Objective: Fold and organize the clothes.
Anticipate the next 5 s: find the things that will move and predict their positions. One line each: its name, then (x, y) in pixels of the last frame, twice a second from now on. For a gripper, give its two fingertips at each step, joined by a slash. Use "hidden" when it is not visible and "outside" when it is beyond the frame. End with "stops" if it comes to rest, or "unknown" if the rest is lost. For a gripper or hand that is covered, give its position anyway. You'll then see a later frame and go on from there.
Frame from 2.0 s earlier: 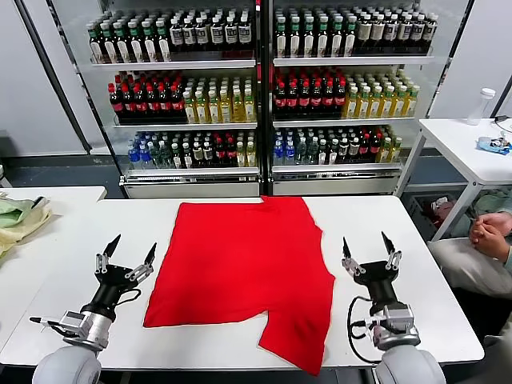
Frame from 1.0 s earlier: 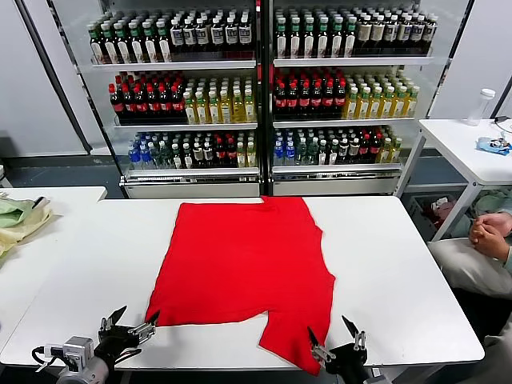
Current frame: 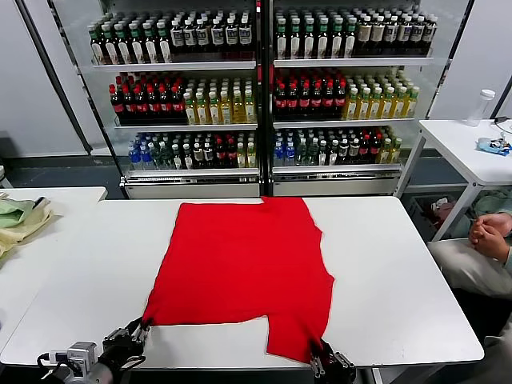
red T-shirt: (247, 271) (248, 277) (249, 286) (249, 270) (248, 265) stops
left gripper: (142, 318)/(150, 321) (144, 329)/(148, 330) (140, 339)/(144, 341) (151, 296)/(155, 297) (159, 282)/(163, 283) (160, 278)/(164, 279) (152, 277)/(168, 278) (144, 282)/(171, 284) (147, 287)/(169, 289) (152, 292)/(165, 294) (157, 297)/(161, 298)
right gripper: (312, 341)/(321, 338) (330, 339)/(334, 338) (341, 339)/(345, 337) (336, 300)/(341, 299) (325, 281)/(331, 279) (318, 272)/(324, 272) (305, 267)/(321, 263) (303, 266)/(330, 258) (311, 277)/(333, 271) (320, 291)/(333, 287) (329, 305)/(334, 304)

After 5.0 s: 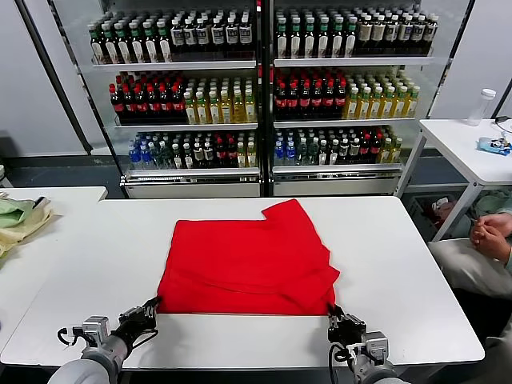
red T-shirt: (250, 265) (252, 278) (255, 290) (256, 292) (256, 292) (256, 292) (256, 292) (256, 292) (255, 292) stops
left gripper: (157, 297)/(161, 298) (156, 312)/(160, 314) (156, 327)/(160, 329) (148, 292)/(169, 295) (154, 254)/(184, 259) (158, 240)/(184, 244) (159, 238)/(183, 243) (161, 239)/(182, 243) (165, 241)/(178, 244) (169, 244)/(174, 245) (167, 245)/(170, 247)
right gripper: (329, 305)/(334, 304) (336, 314)/(341, 313) (343, 322)/(349, 322) (334, 291)/(357, 286) (318, 234)/(350, 230) (302, 210)/(328, 207) (293, 215)/(311, 211) (289, 218)/(301, 213) (290, 219)/(302, 212) (292, 221)/(302, 211) (311, 220)/(316, 217)

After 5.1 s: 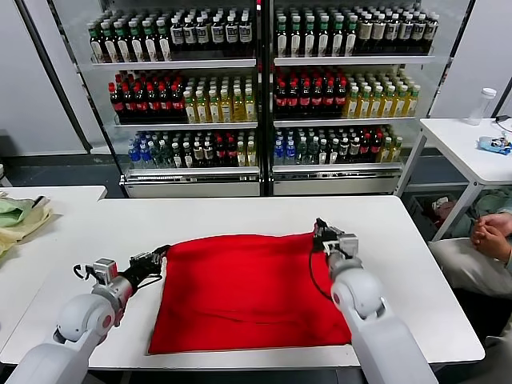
red T-shirt: (251, 294) (251, 302) (252, 308) (252, 310) (251, 310) (251, 310) (251, 310) (252, 310) (218, 307) (160, 302) (180, 302)
left gripper: (166, 246)/(170, 247) (162, 258)/(166, 258) (162, 278)/(165, 279) (159, 288)/(163, 290) (157, 296)/(165, 297) (148, 294)/(173, 296) (151, 301)/(177, 302) (163, 304)/(175, 304) (132, 295)/(137, 295) (70, 278)/(75, 278) (142, 272)/(147, 271)
right gripper: (316, 220)/(320, 218) (324, 240)/(327, 239) (331, 256)/(334, 255) (335, 269)/(338, 268) (334, 282)/(342, 281) (328, 287)/(356, 284) (324, 290)/(361, 286) stops

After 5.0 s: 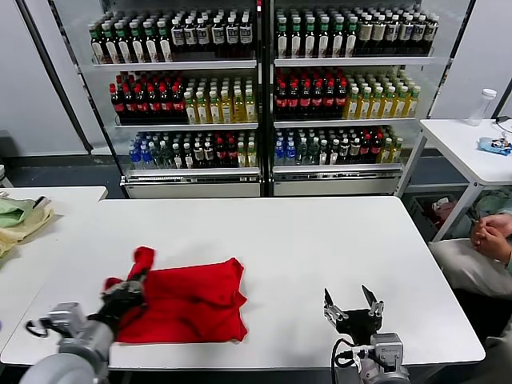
red T-shirt: (180, 302) (198, 302) (199, 302) (200, 302) (196, 303) (191, 303) (192, 301) (202, 296) (211, 291) (181, 284) (121, 275)
left gripper: (142, 272)/(147, 271) (202, 273)/(206, 272) (172, 277)/(190, 275) (142, 281)/(174, 278) (145, 284)/(166, 283) (147, 288)/(158, 288) (160, 287)/(164, 287) (188, 278)/(193, 278) (217, 270)/(222, 269) (178, 257)/(182, 256) (100, 241)/(105, 241)

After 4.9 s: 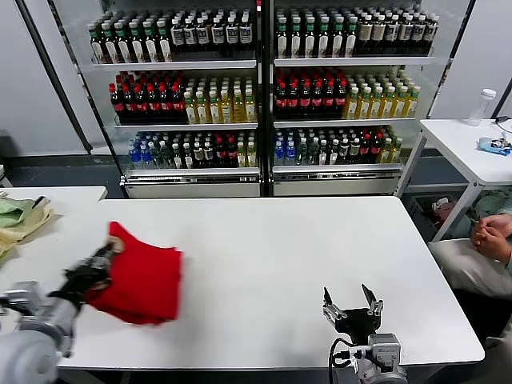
red T-shirt: (136, 278) (93, 270) (170, 289) (182, 296) (182, 296) (182, 296) (193, 291) (211, 284) (237, 274) (262, 266) (262, 266)
left gripper: (110, 244)/(114, 244) (94, 237)/(101, 237) (182, 243)/(196, 241) (132, 218)/(163, 216) (74, 224)/(116, 224) (71, 231)/(112, 232) (73, 234)/(114, 236) (79, 235)/(118, 236) (91, 234)/(130, 236) (108, 230)/(146, 232) (125, 218)/(162, 223)
right gripper: (325, 287)/(362, 284) (324, 289)/(361, 287) (326, 293)/(364, 290) (302, 285)/(338, 280) (254, 281)/(286, 274) (225, 292)/(250, 284) (225, 289)/(242, 280) (245, 277)/(252, 268) (272, 259)/(278, 251) (302, 238)/(315, 232) (327, 226)/(357, 219)

